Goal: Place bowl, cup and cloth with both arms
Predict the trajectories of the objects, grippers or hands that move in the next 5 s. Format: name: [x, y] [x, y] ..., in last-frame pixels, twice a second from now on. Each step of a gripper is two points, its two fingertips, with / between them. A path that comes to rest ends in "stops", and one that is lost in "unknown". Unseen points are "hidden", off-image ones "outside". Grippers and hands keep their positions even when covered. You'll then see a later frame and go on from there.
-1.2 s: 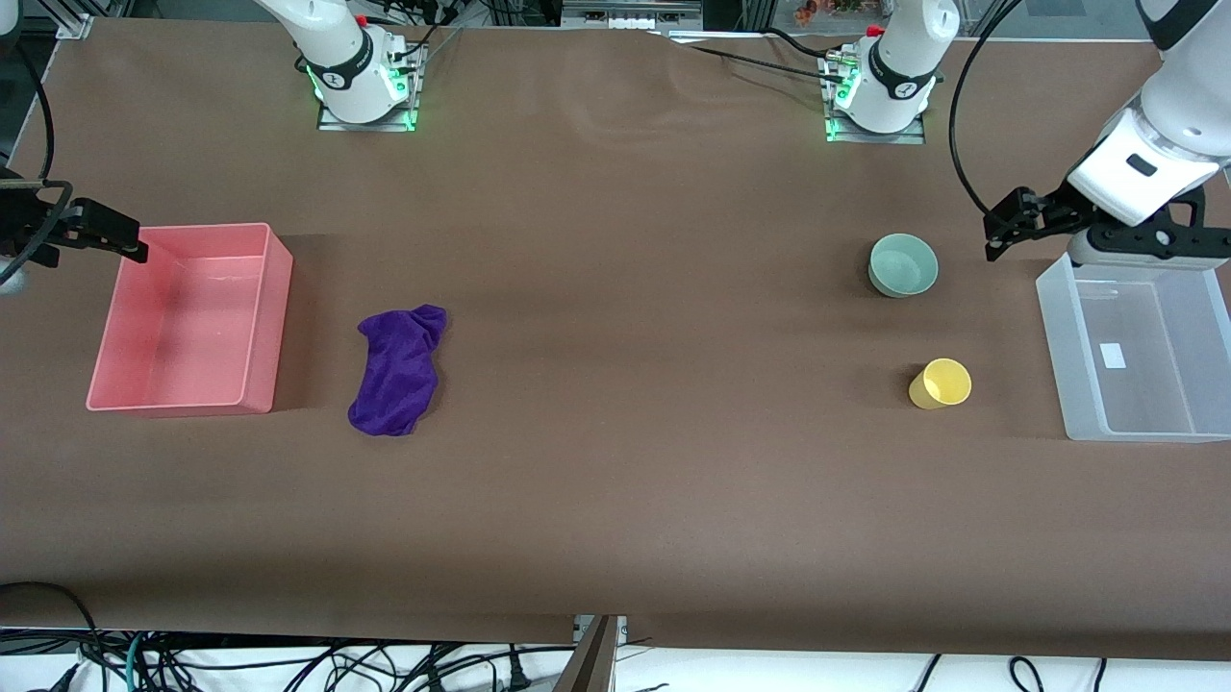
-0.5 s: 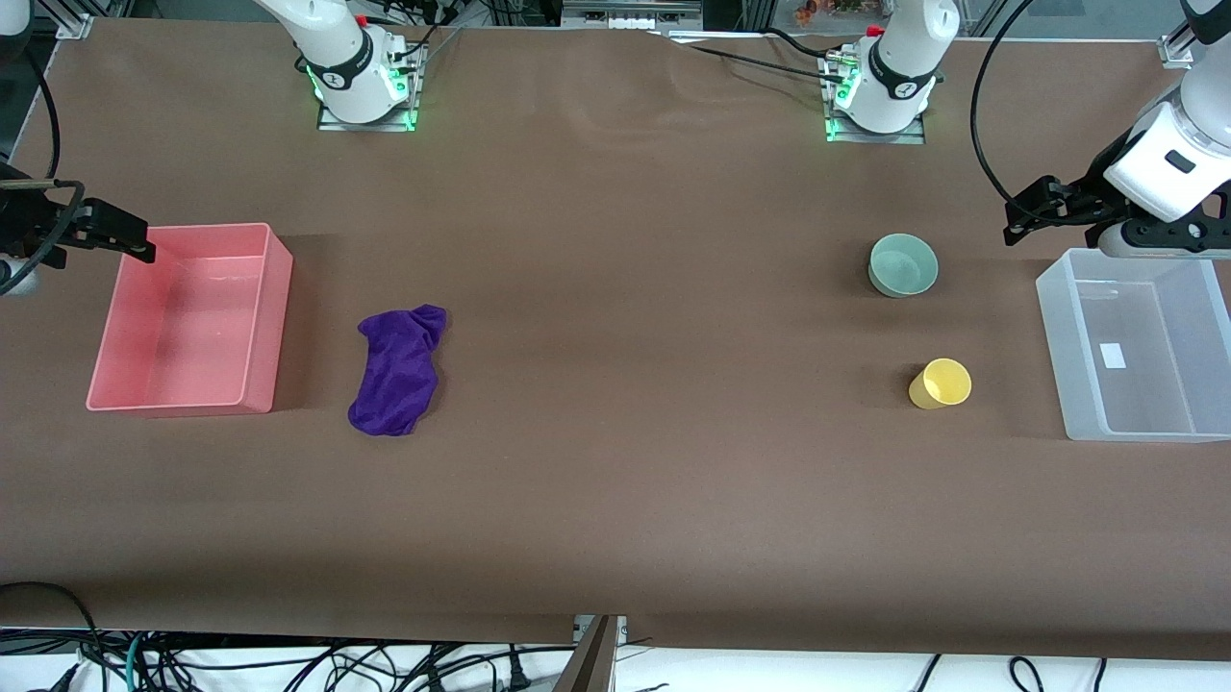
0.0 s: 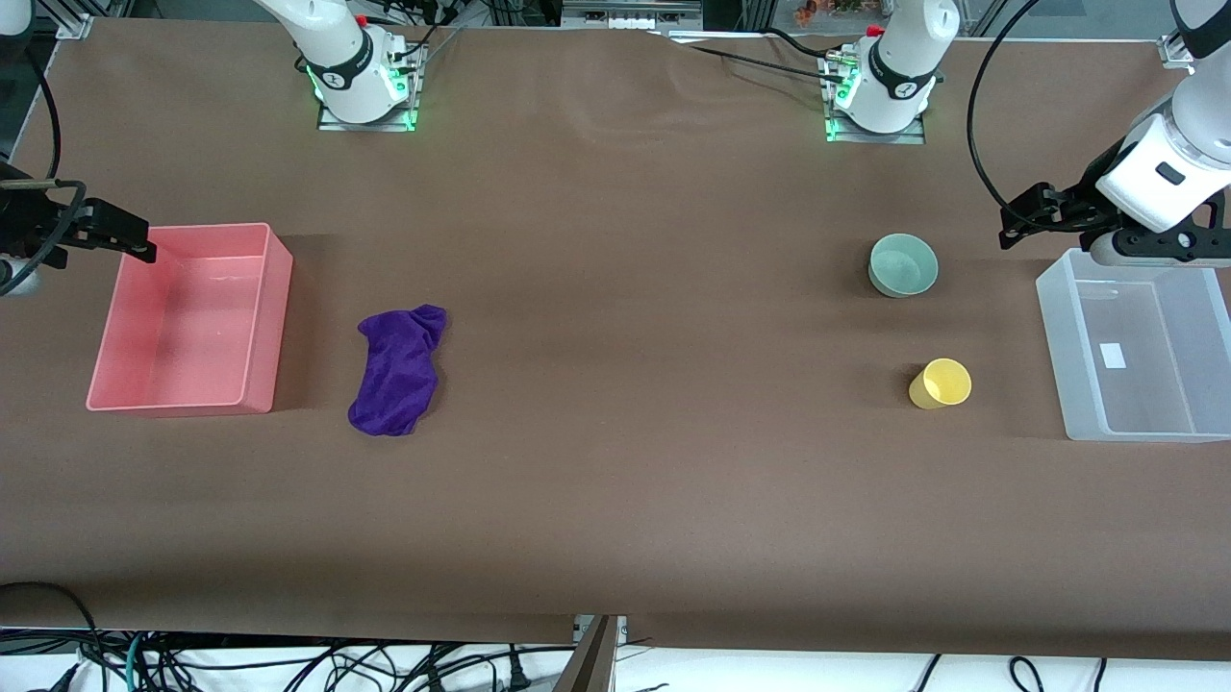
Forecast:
green bowl: [902, 265] [902, 265] [902, 265] [902, 265] [902, 265] [903, 265] [915, 267] [1074, 274] [1139, 301] [1115, 332] [1114, 340]
purple cloth: [398, 369] [398, 369] [398, 369] [398, 369] [398, 369] [398, 369] [398, 369] [398, 369] [397, 371] [324, 357] [222, 331]
robot's left gripper: [1004, 242]/[1078, 243] [993, 236]/[1064, 237] [958, 224]/[1018, 239] [900, 242]/[949, 264] [900, 257]/[942, 287] [914, 277]/[930, 290] [941, 284]/[943, 286] [1126, 283]/[1128, 284] [1174, 324]/[1177, 325] [1142, 347]/[1153, 353] [1142, 343]/[1188, 372]
robot's right gripper: [67, 261]/[149, 255] [68, 261]/[150, 255] [68, 261]/[150, 255] [73, 262]/[155, 256] [173, 314]/[245, 304] [246, 351]/[307, 339] [334, 372]/[385, 361] [374, 360]/[417, 354] [399, 354]/[406, 354] [341, 340]/[346, 339] [171, 291]/[177, 289]

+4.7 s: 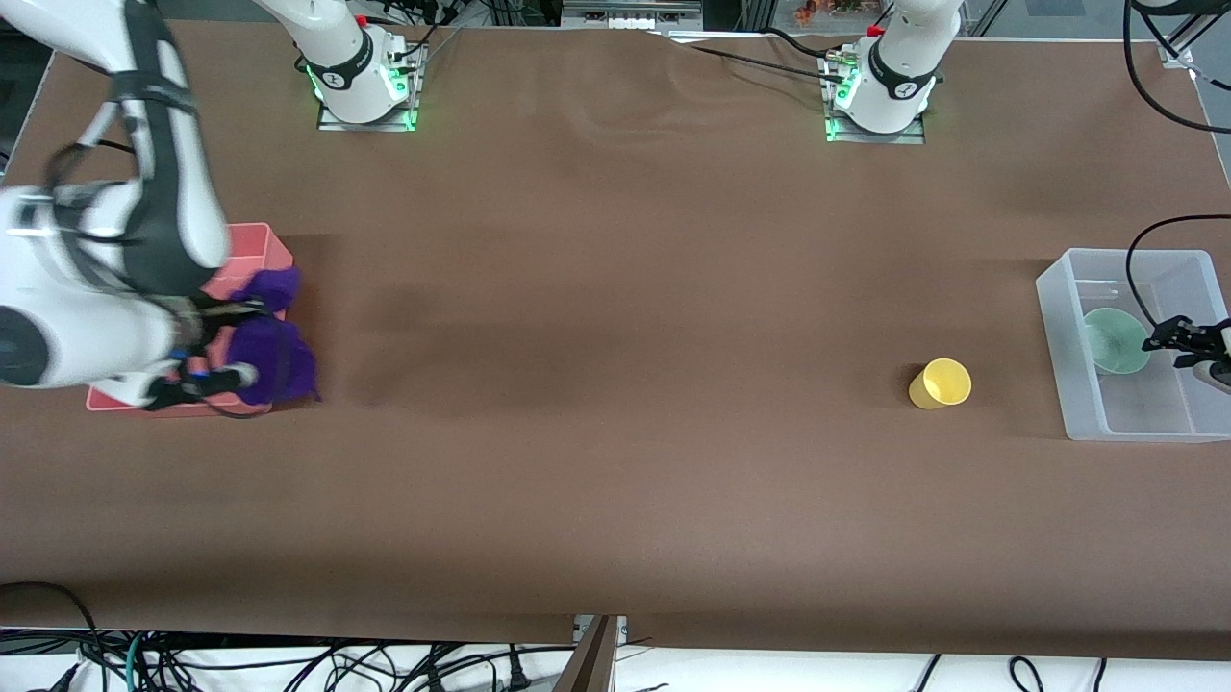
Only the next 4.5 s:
yellow cup: [941, 383] [941, 383] [941, 383] [942, 383] [956, 381] [1091, 343] [1131, 338] [1126, 347] stops
purple cloth: [265, 344] [184, 320] [188, 328] [205, 333] stops
robot's left gripper: [1147, 345]/[1175, 359] [1110, 348]/[1162, 383] [983, 368]/[1028, 393] [959, 384]/[976, 393] [970, 388]/[971, 389] [1117, 347]/[1119, 348] [1191, 349]/[1193, 350] [1156, 346]/[1186, 364] [1132, 292]/[1196, 326] [1058, 249]/[1125, 281]
robot's right gripper: [249, 312]/[256, 310] [134, 283]/[140, 281] [161, 300]/[167, 298] [155, 317]/[190, 304] [103, 309]/[165, 286] [86, 277]/[167, 260] [29, 245]/[118, 232] [71, 239]/[157, 229] stops

